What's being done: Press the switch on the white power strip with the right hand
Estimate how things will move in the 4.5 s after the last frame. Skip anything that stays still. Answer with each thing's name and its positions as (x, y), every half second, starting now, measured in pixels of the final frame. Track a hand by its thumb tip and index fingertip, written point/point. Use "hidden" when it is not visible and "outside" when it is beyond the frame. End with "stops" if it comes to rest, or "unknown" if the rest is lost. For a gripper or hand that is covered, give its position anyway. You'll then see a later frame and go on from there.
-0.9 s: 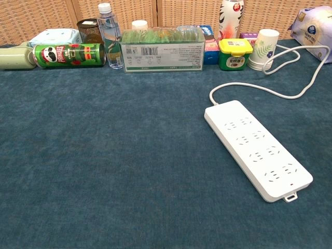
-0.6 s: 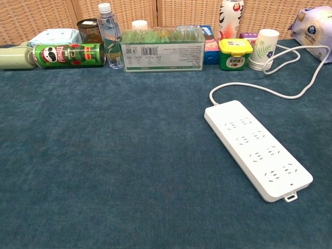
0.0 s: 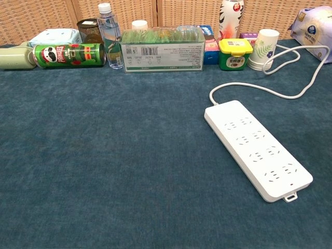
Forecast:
right robot hand: outside (292, 99)/(269, 92) (236, 102)/(220, 101) (237, 106)/(224, 106) (238, 108)/(227, 109) (240, 110)/(229, 112) (241, 113)/(229, 114) (246, 103)/(234, 105) (271, 64)/(253, 61) outside

